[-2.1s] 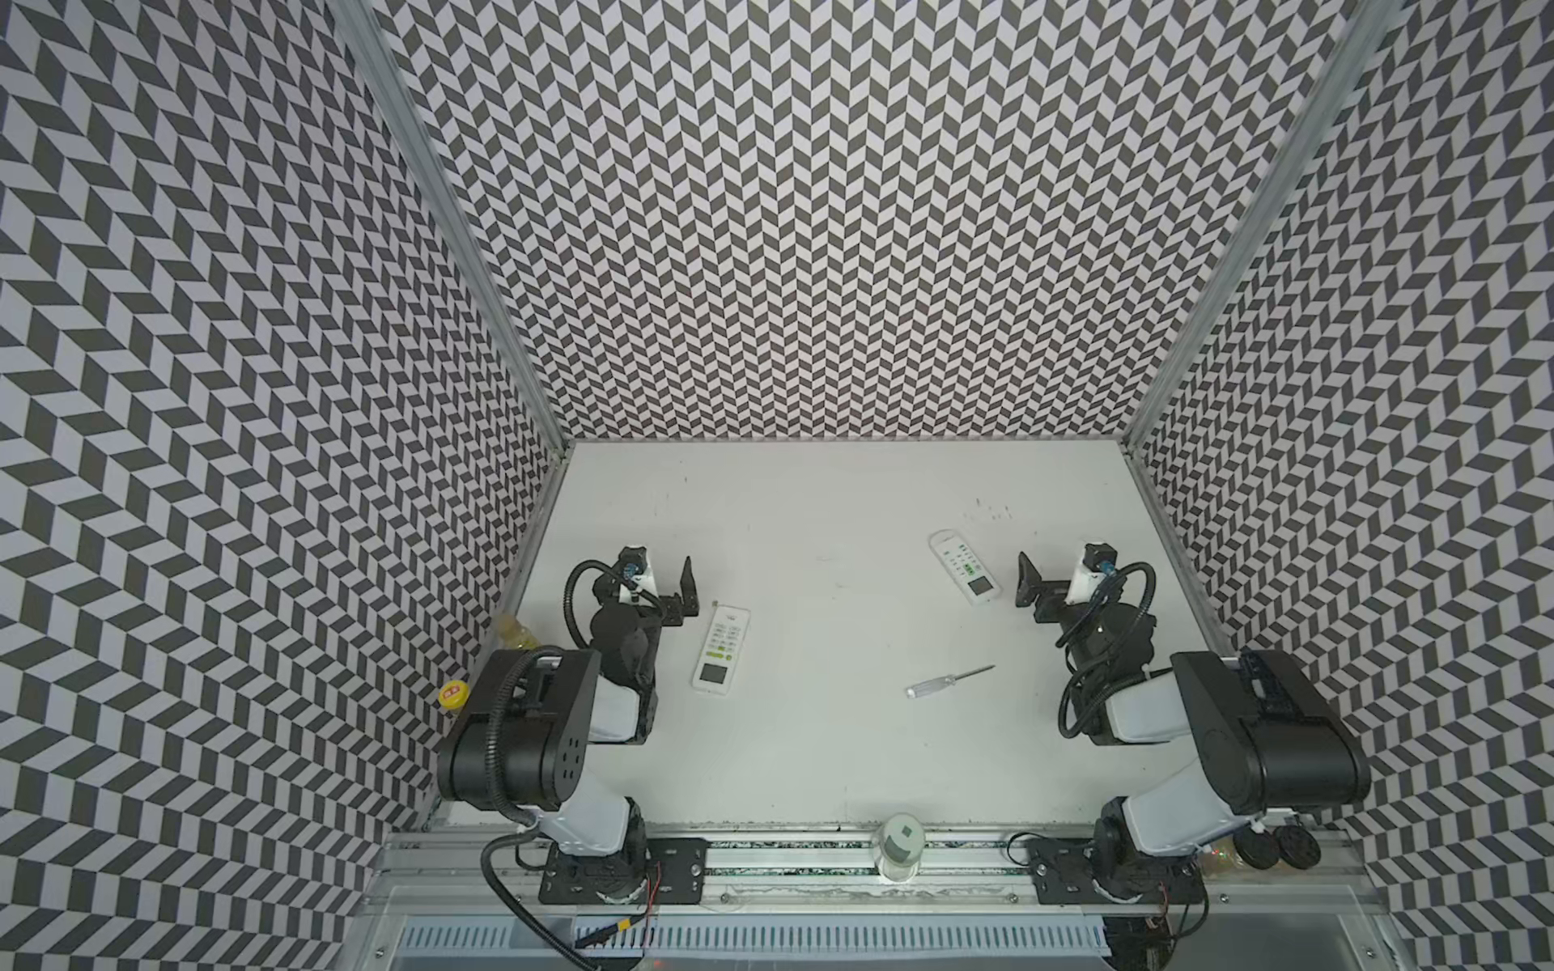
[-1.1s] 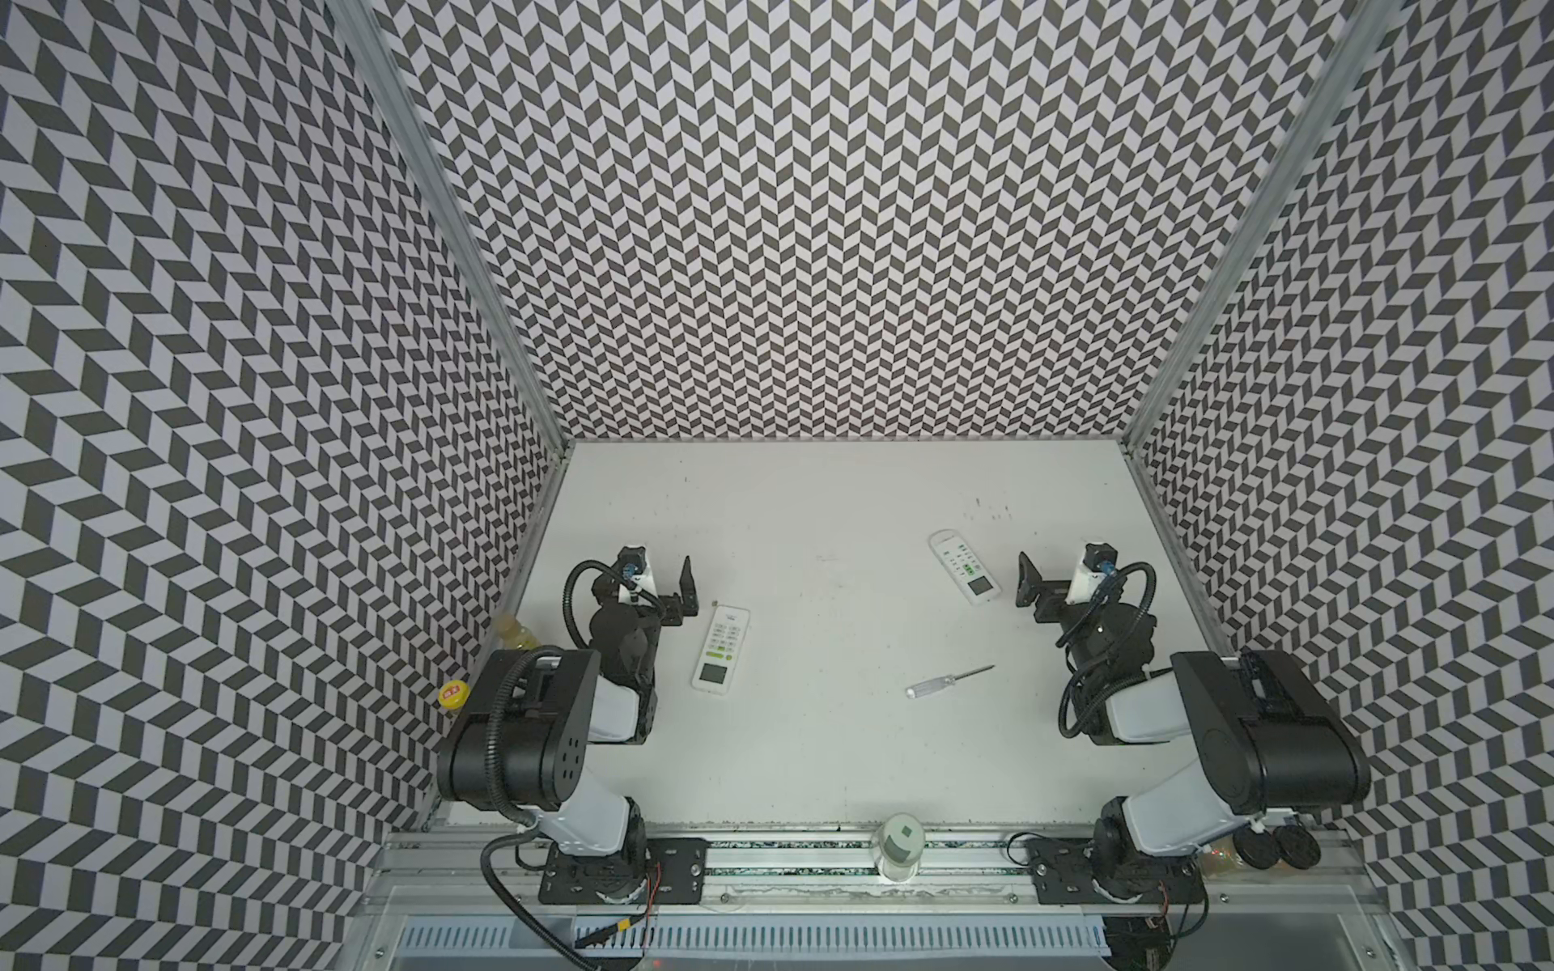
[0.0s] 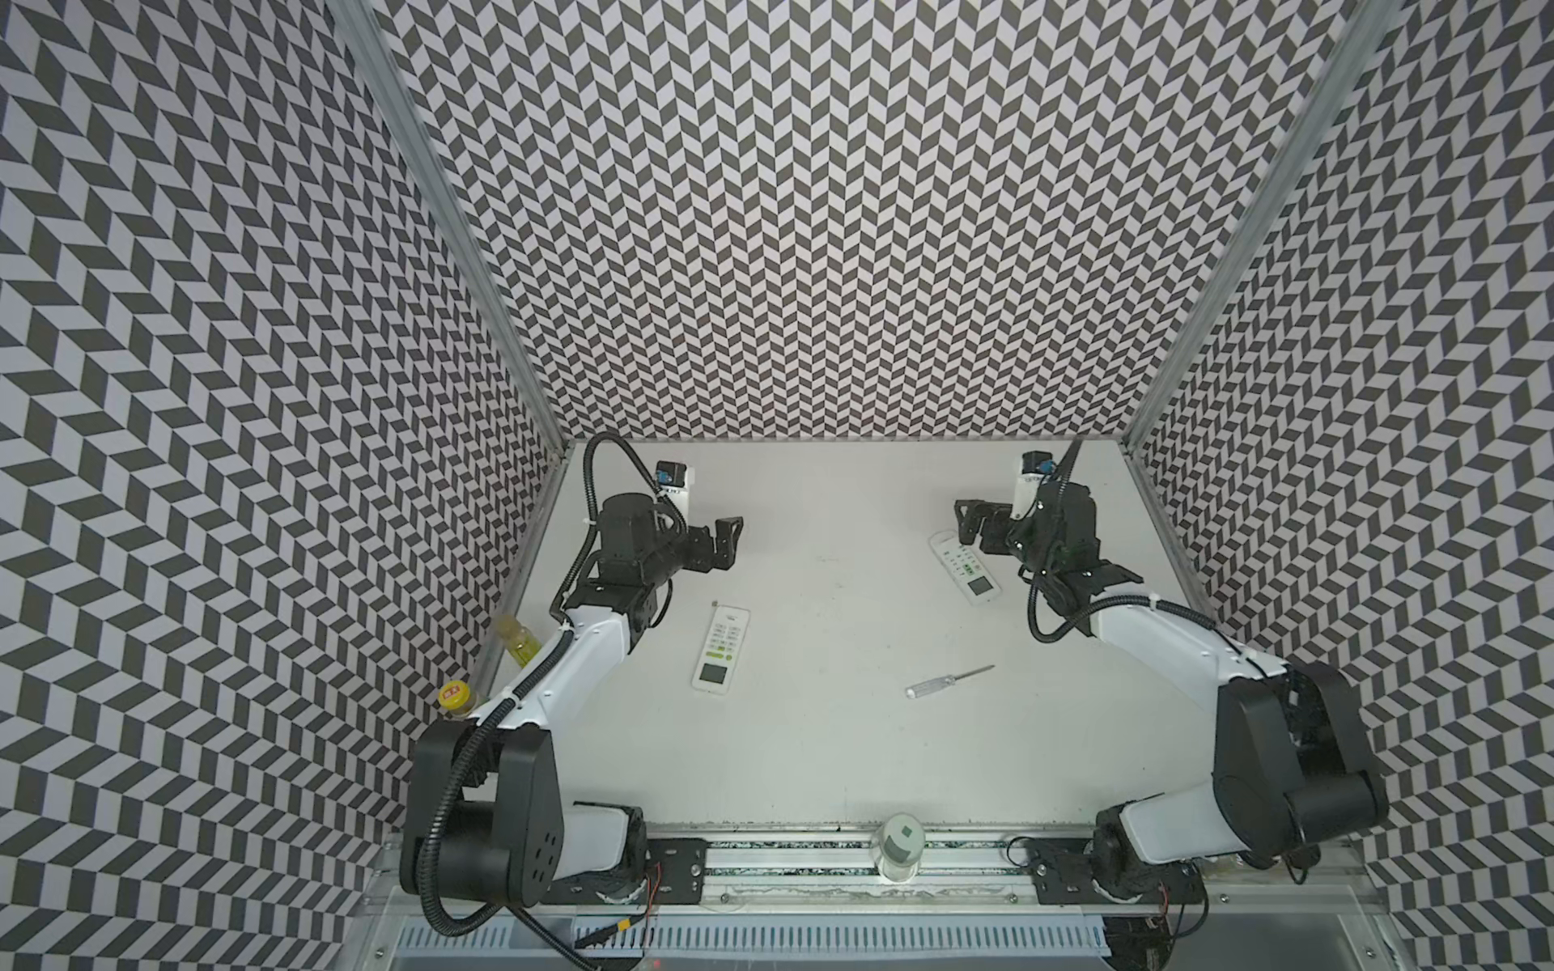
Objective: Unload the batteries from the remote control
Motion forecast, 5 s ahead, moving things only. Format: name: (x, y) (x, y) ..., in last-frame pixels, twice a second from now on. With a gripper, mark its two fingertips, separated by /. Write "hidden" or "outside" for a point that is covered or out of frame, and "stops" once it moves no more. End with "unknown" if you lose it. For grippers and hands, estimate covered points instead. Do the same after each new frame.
white remote control with yellow batteries: (964, 566) (964, 566) (964, 566) (956, 566) (942, 568) (902, 572) (863, 577) (846, 587) (835, 597) (832, 605) (831, 613)
left gripper: (743, 519)/(721, 519) (755, 518)/(732, 518) (767, 517)/(743, 517) (763, 514)/(739, 514) (758, 512)/(736, 512) (783, 510)/(757, 533) (808, 508)/(778, 554) (818, 532)/(788, 577) (816, 556)/(791, 596) (814, 572)/(794, 604) (812, 587)/(796, 611)
right gripper: (957, 502)/(986, 505) (954, 540)/(985, 536) (952, 578)/(983, 568) (945, 583)/(973, 574) (935, 585)/(959, 575) (900, 594)/(920, 575) (864, 603)/(882, 575) (850, 614)/(866, 583) (842, 626)/(857, 591) (840, 634)/(854, 597) (840, 640)/(852, 603)

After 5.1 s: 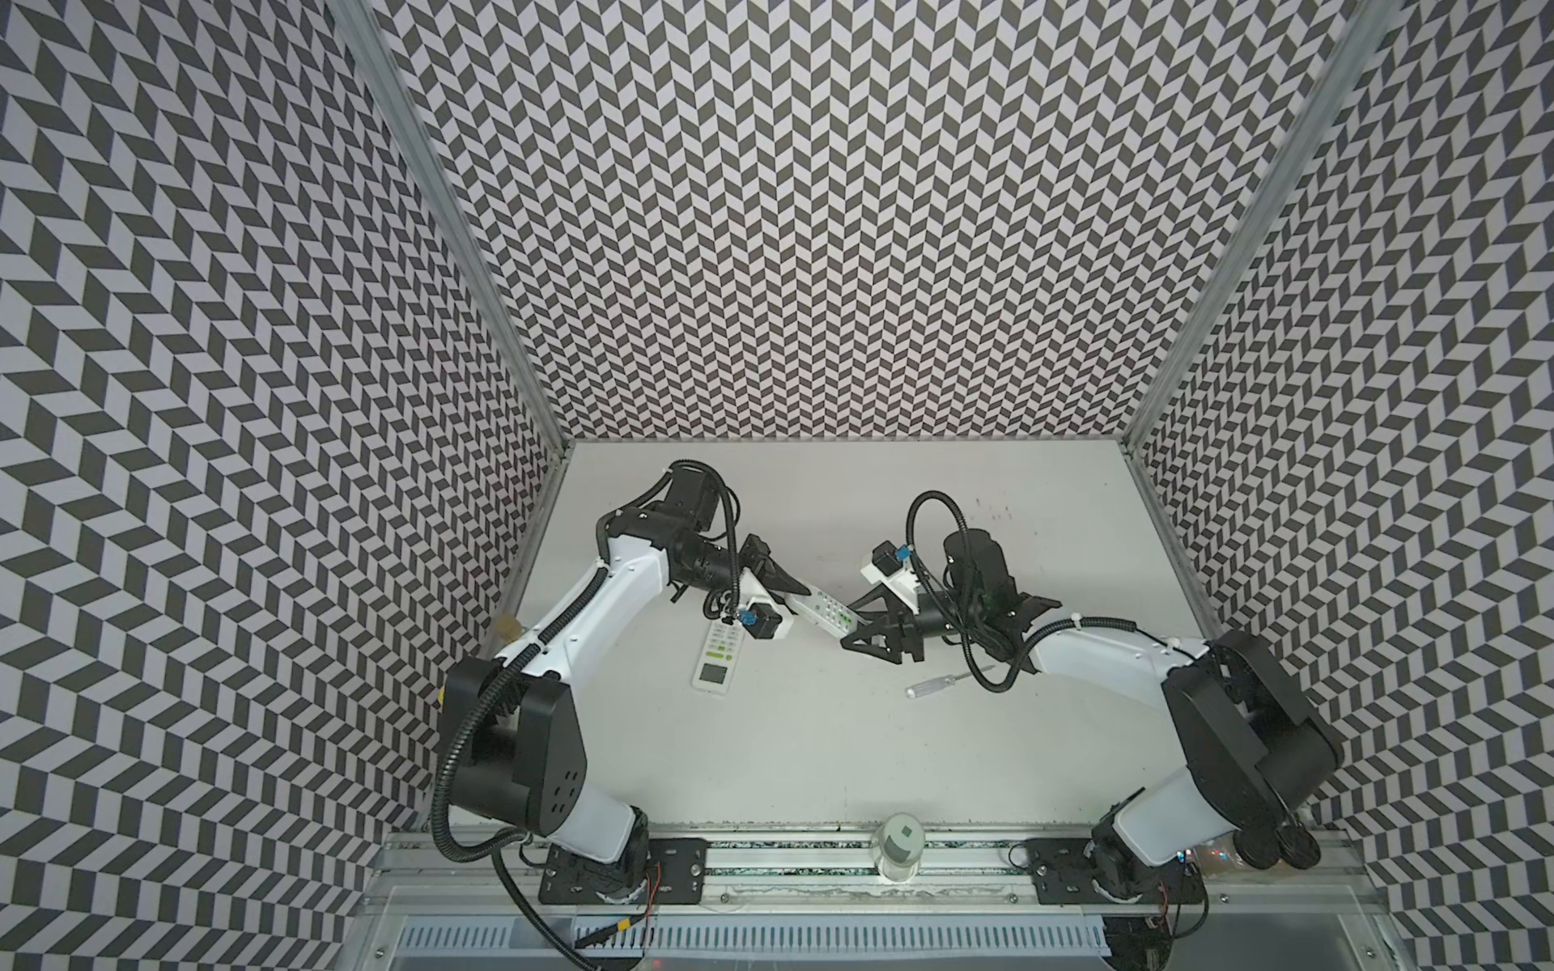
white remote control with yellow batteries: (830, 614) (833, 577) (835, 539) (843, 562) (847, 566) (857, 575) (864, 584) (865, 588) (863, 587) stops
left gripper: (811, 590)/(796, 612) (810, 566)/(800, 569) (809, 541)/(804, 527) (817, 559)/(809, 564) (821, 563)/(813, 568) (828, 570)/(823, 575) (832, 576)/(827, 584) (834, 572)/(834, 588) (828, 564)/(836, 591) stops
right gripper: (840, 641)/(852, 604) (864, 618)/(883, 575) (889, 595)/(913, 546) (884, 600)/(904, 555) (884, 600)/(894, 563) (884, 602)/(886, 568) (899, 586)/(910, 556) (879, 602)/(893, 577) (874, 595)/(892, 579) stops

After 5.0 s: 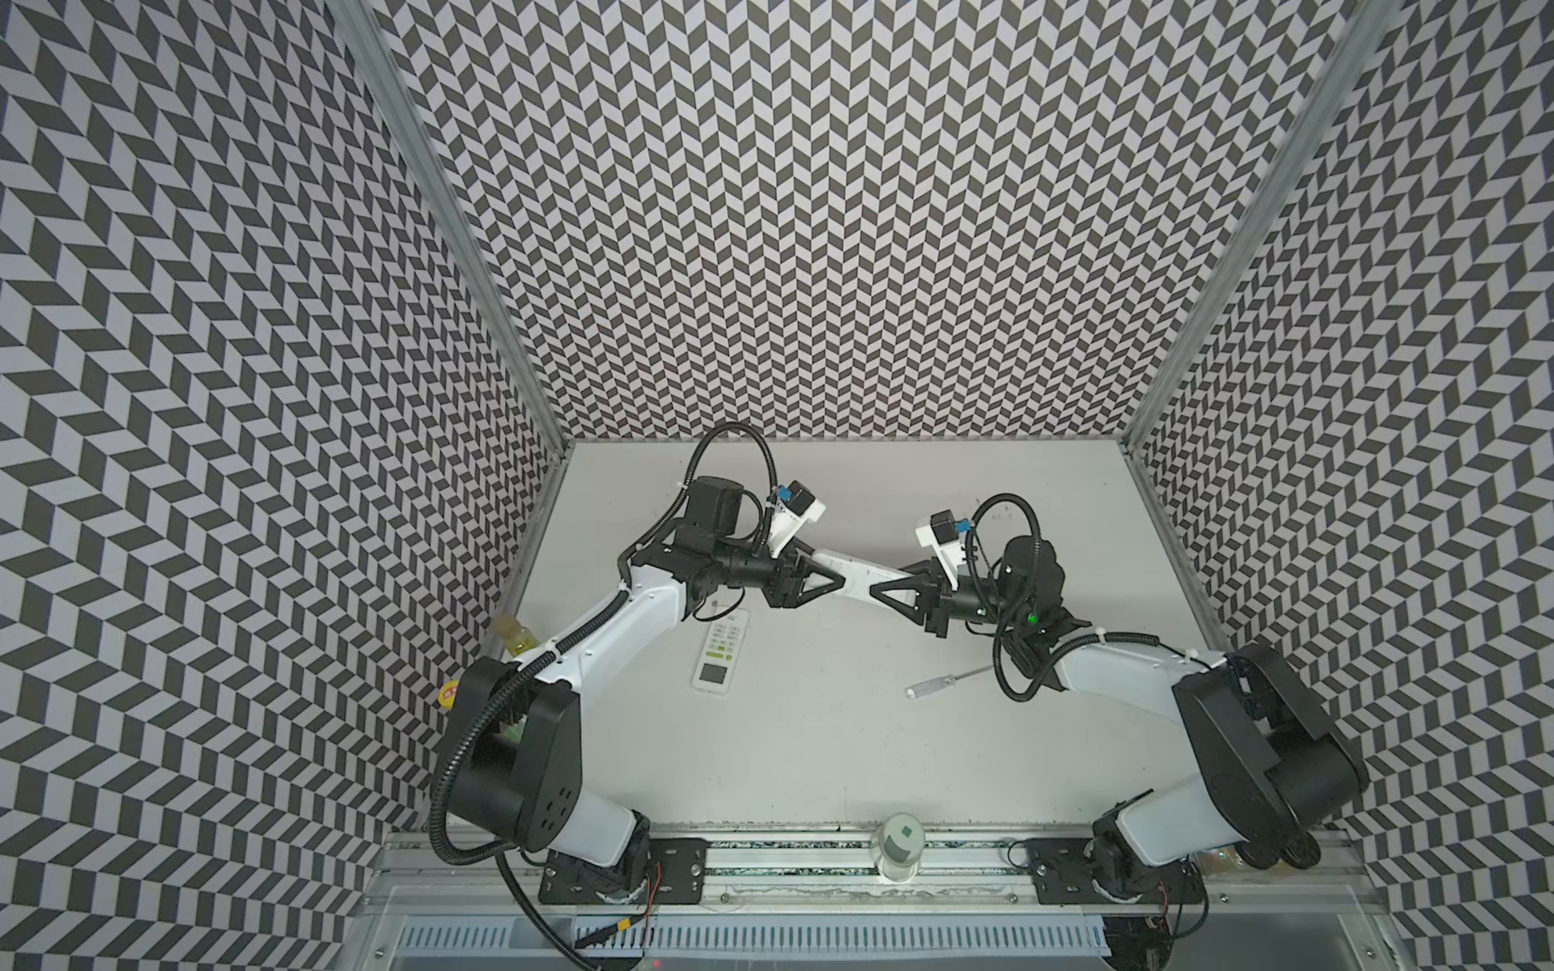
white remote control with yellow batteries: (857, 578) (858, 578) (861, 579) (862, 579) (862, 578) (863, 578) (871, 580) (879, 582) (889, 585) stops
left gripper: (828, 561)/(845, 583) (829, 563)/(845, 583) (831, 567)/(844, 583) (832, 567)/(842, 581) (831, 566)/(840, 578) (833, 569)/(840, 578) (829, 569)/(834, 576) (810, 559)/(813, 566) (788, 562)/(785, 574) (769, 580)/(756, 602) (792, 592)/(775, 614)
right gripper: (869, 587)/(889, 575) (870, 587)/(890, 575) (873, 587)/(892, 576) (874, 587)/(894, 577) (874, 586)/(894, 575) (875, 588)/(894, 576) (880, 590)/(897, 578) (885, 592)/(902, 579) (893, 595)/(910, 583) stops

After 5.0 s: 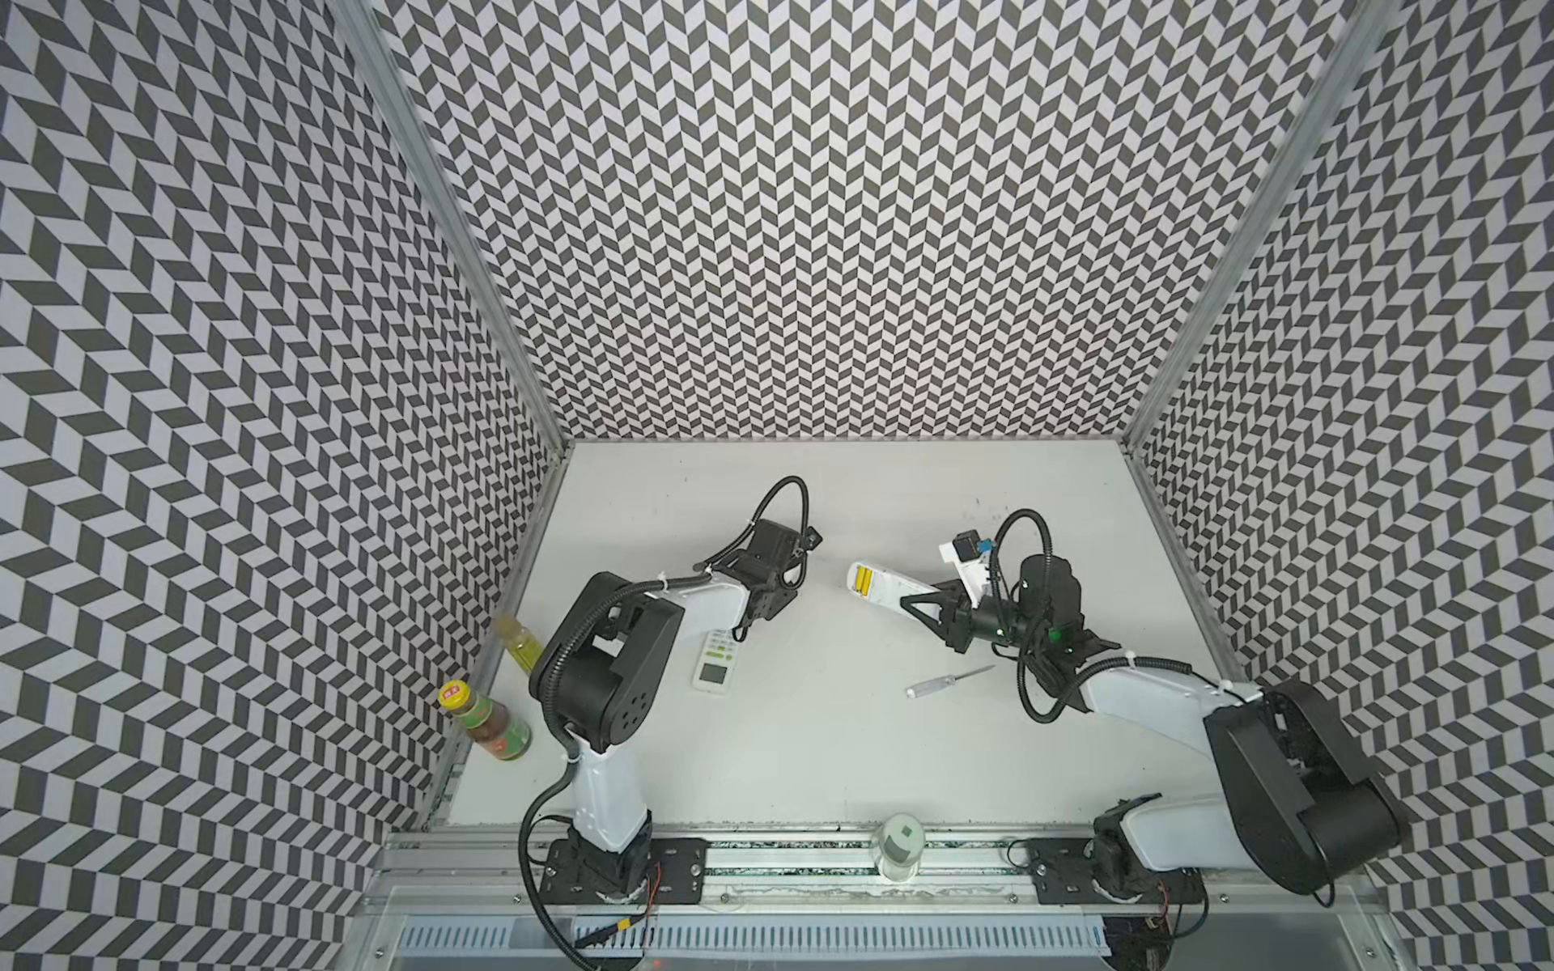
white remote control with yellow batteries: (898, 590) (892, 604) (884, 612) (874, 619) (872, 624) (872, 625) (872, 625) (872, 626) (872, 621) (869, 614) (861, 611)
left gripper: (792, 592)/(775, 614) (798, 566)/(785, 584) (789, 554)/(774, 563) (777, 546)/(758, 544) (777, 549)/(758, 544) (788, 553)/(769, 546) (800, 558)/(780, 549) (811, 563)/(792, 551) (807, 562)/(788, 550) (800, 559)/(780, 548) (792, 554)/(771, 545)
right gripper: (901, 600)/(918, 590) (893, 612)/(912, 600) (884, 618)/(904, 605) (874, 624)/(896, 609) (877, 626)/(898, 612) (881, 638)/(902, 621) (885, 649)/(906, 631) (889, 660)/(910, 641) (894, 635)/(909, 621) (890, 606)/(901, 597) (865, 596)/(879, 586)

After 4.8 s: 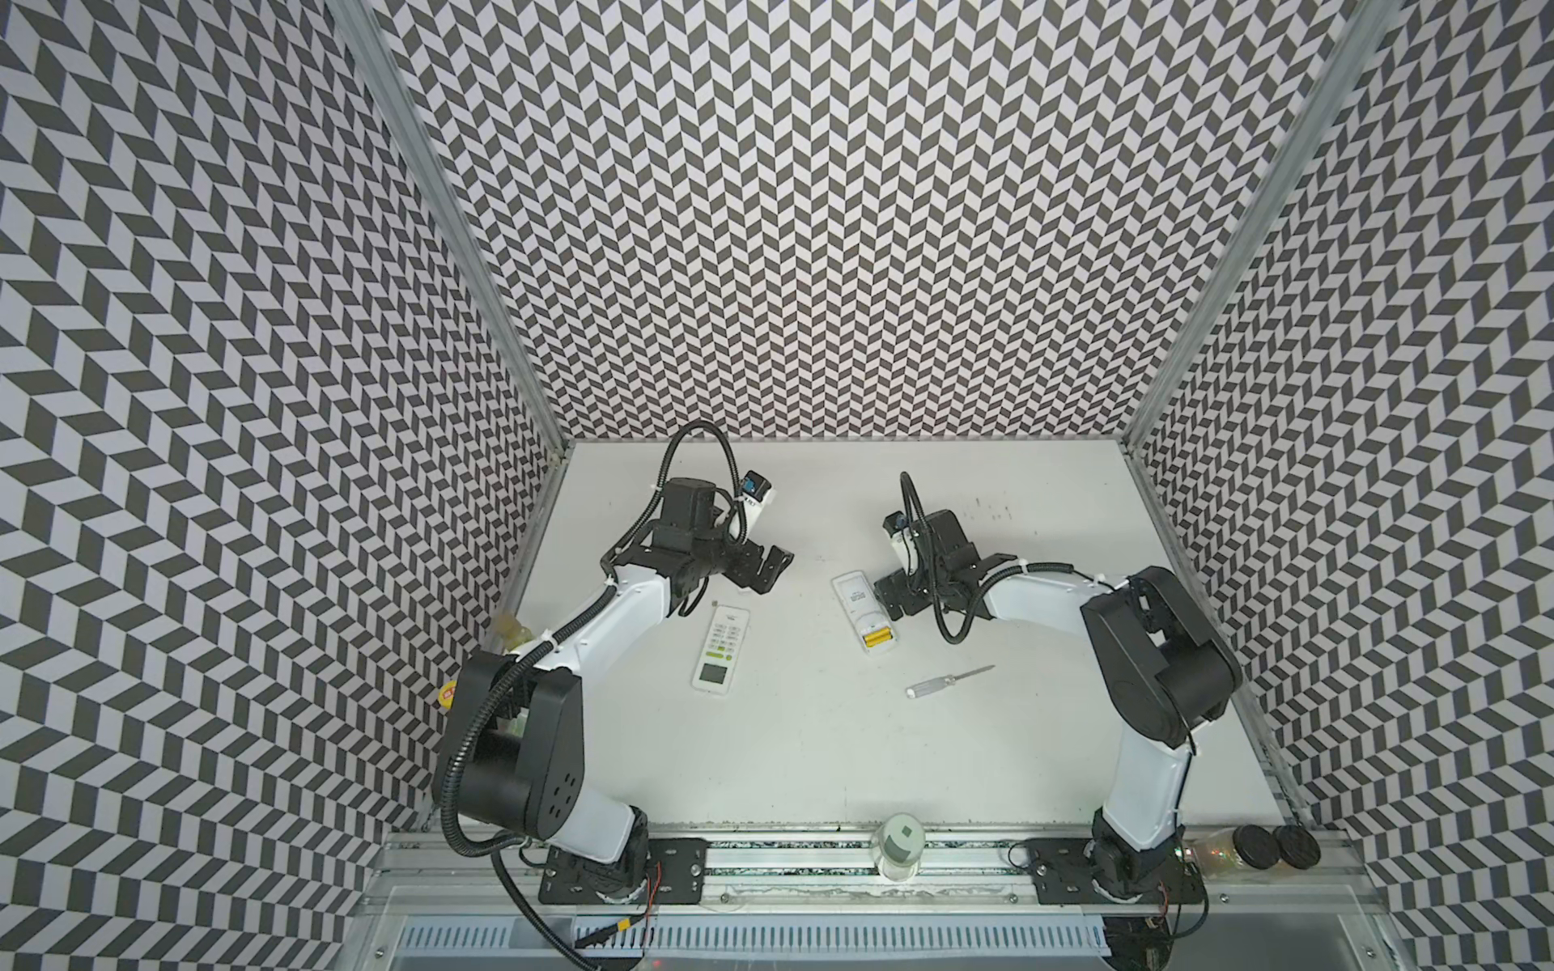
left gripper: (794, 556)/(772, 546) (789, 551)/(767, 541) (789, 551)/(768, 544) (792, 556)/(770, 549) (792, 561)/(770, 553) (792, 563)/(770, 553) (797, 561)/(775, 552) (810, 567)/(792, 560) (829, 581)/(813, 575) (834, 585)/(822, 582) (835, 585)/(827, 588)
right gripper: (874, 590)/(886, 583) (847, 607)/(864, 592) (864, 637)/(887, 615) (865, 650)/(891, 624) (869, 644)/(887, 622) (872, 647)/(891, 625) (871, 634)/(889, 613) (865, 631)/(884, 611) stops

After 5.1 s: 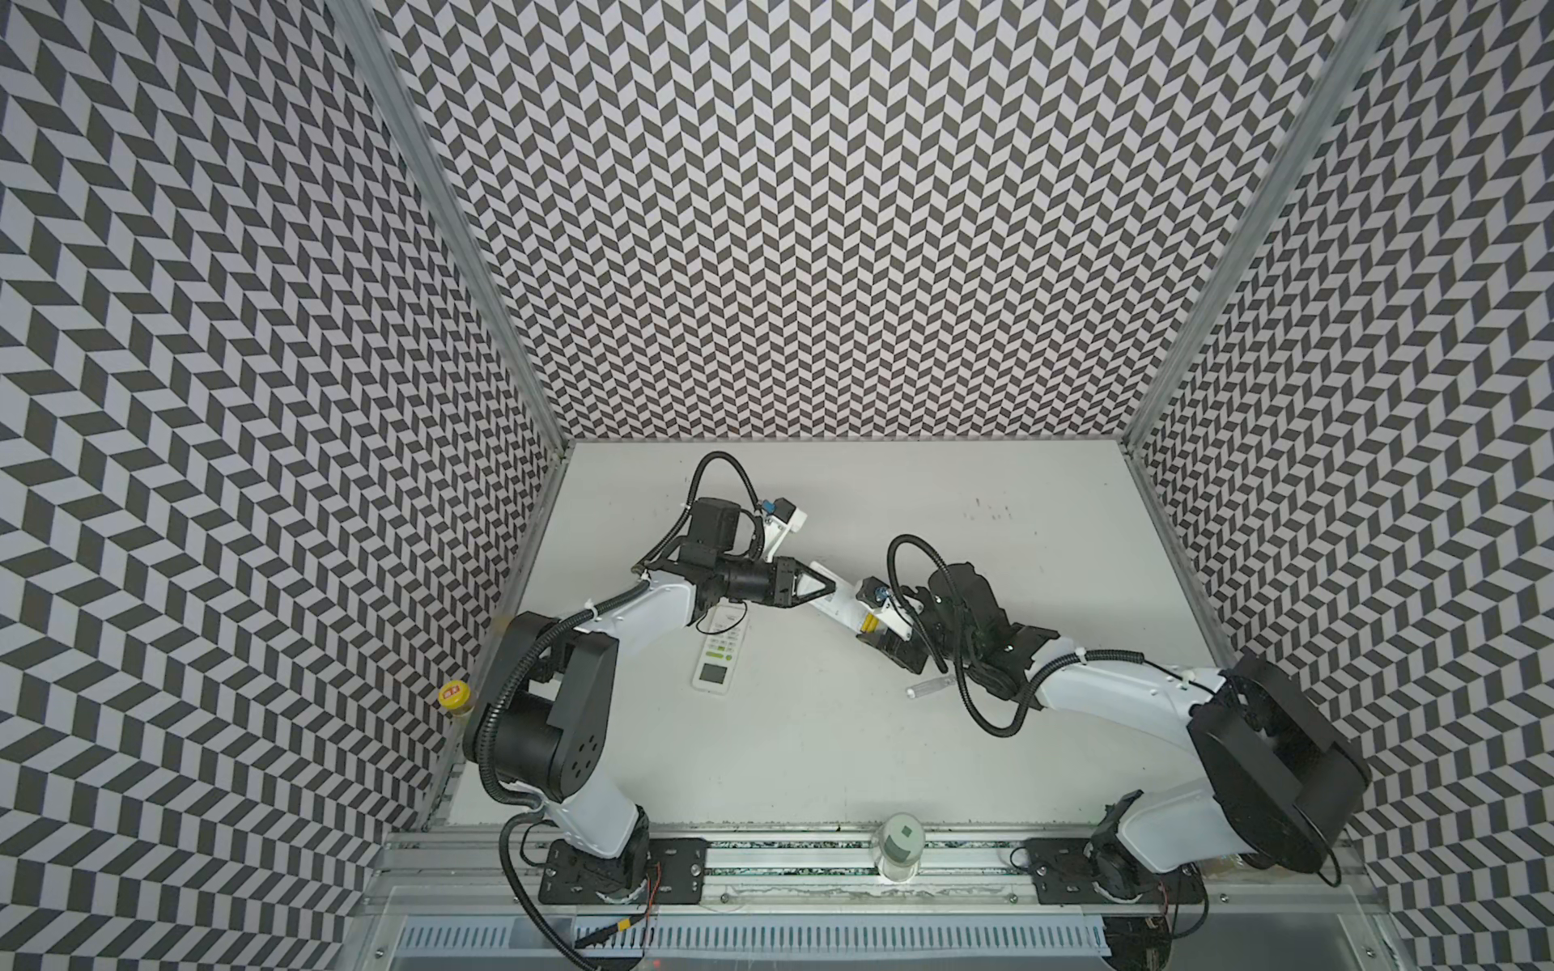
white remote control with yellow batteries: (845, 604) (818, 585) (800, 571) (798, 568) (794, 568) (789, 566) (789, 566) (789, 566) (790, 566) (807, 579) (825, 595)
screwdriver with clear handle: (947, 682) (947, 682) (947, 682) (947, 682) (946, 679) (935, 670) (935, 670) (935, 667) (938, 656) (940, 628) (937, 604)
left gripper: (835, 585)/(828, 590) (811, 571)/(805, 578) (795, 560)/(791, 569) (793, 556)/(788, 566) (789, 556)/(784, 565) (787, 553)/(782, 563) (787, 553)/(782, 563) (787, 553)/(782, 563) (788, 553)/(783, 563) (805, 566)/(799, 576) (823, 580)/(816, 590)
right gripper: (857, 636)/(877, 614) (875, 631)/(903, 615) (900, 650)/(922, 633) (926, 683)/(931, 659) (936, 682)/(943, 660) (914, 642)/(922, 625) (915, 656)/(929, 643) (929, 682)/(944, 672) (935, 674)/(949, 667) (937, 647)/(953, 640) (937, 626)/(954, 619)

